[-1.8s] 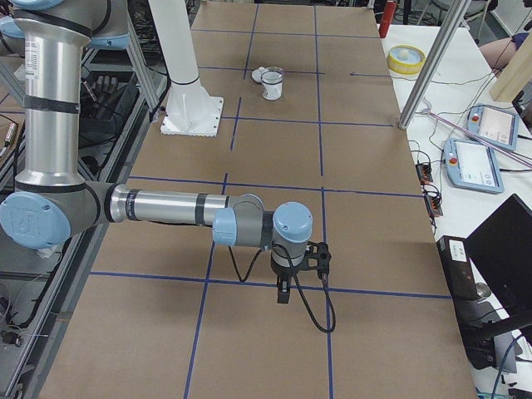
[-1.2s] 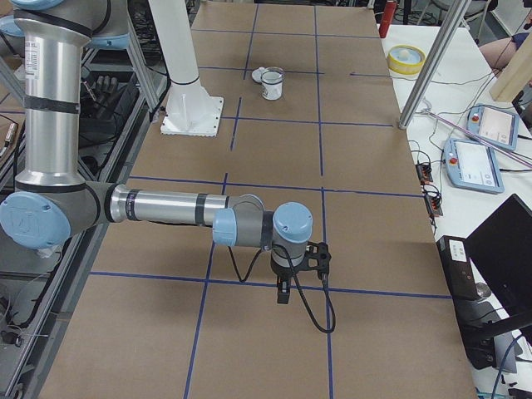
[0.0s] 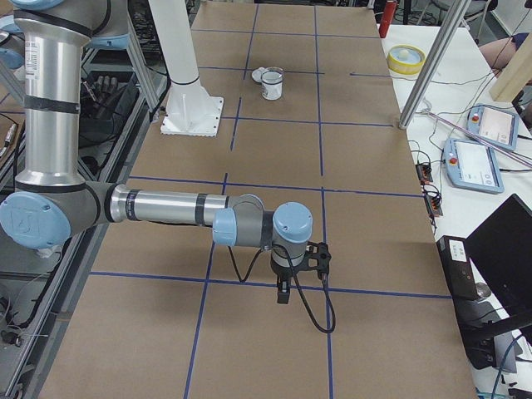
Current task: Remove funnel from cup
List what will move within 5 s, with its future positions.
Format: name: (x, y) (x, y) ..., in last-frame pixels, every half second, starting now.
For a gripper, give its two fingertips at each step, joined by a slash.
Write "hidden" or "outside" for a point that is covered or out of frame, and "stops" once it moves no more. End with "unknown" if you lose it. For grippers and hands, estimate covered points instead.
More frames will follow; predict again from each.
clear funnel: (273, 76) (273, 76) (273, 76) (273, 76) (273, 76) (273, 76) (275, 71) (279, 60) (287, 50) (314, 51) (326, 61)
robot's left gripper: outside (300, 10)/(309, 13) (289, 30)/(302, 35) (276, 54)/(288, 60) (273, 69)/(286, 76) (275, 77)/(286, 84) (277, 82)/(281, 84) (278, 73)/(279, 74) (295, 51)/(296, 51) (324, 51)/(325, 50) (340, 63)/(341, 63)

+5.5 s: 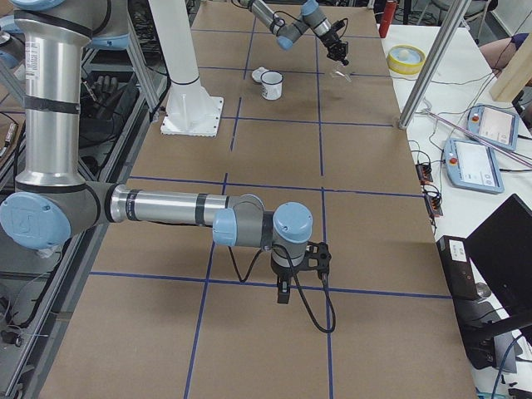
clear funnel: (338, 72) (340, 79) (339, 83) stops
robot's left gripper: (344, 68)/(345, 68) (343, 73)/(344, 73) (342, 78)/(343, 77) (337, 81)/(344, 76) (318, 74)/(330, 71) (288, 50)/(298, 54) (263, 56)/(272, 63) (255, 66)/(264, 74) (256, 70)/(264, 76) (258, 73)/(262, 76) (257, 64)/(261, 67)

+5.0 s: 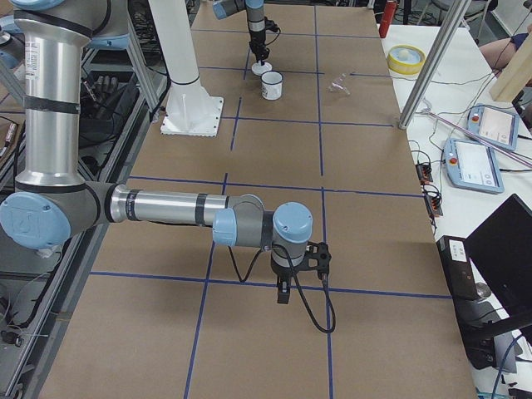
white lid with knob: (262, 68) (264, 70) (266, 71) (268, 72) (270, 73) (273, 73) stops
robot's left gripper: (257, 66)/(261, 68) (258, 59)/(262, 61) (260, 63)/(265, 66) (263, 71)/(268, 74) (264, 72)/(268, 75) (268, 70)/(272, 73) (269, 70)/(274, 73) (270, 72)/(274, 75) (270, 73)/(275, 76) (269, 72)/(275, 77) (273, 63)/(283, 71)

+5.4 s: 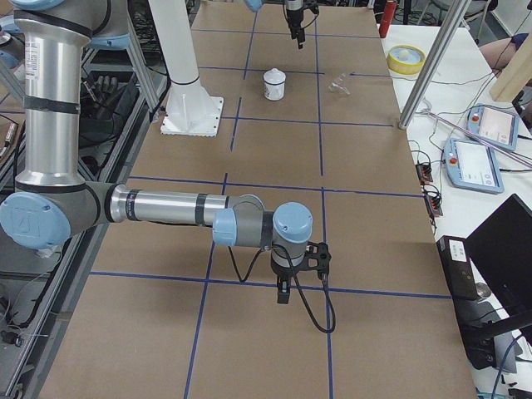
robot's left gripper: (292, 43)/(298, 52) (301, 9)/(303, 17) outside outside outside outside outside outside outside stops

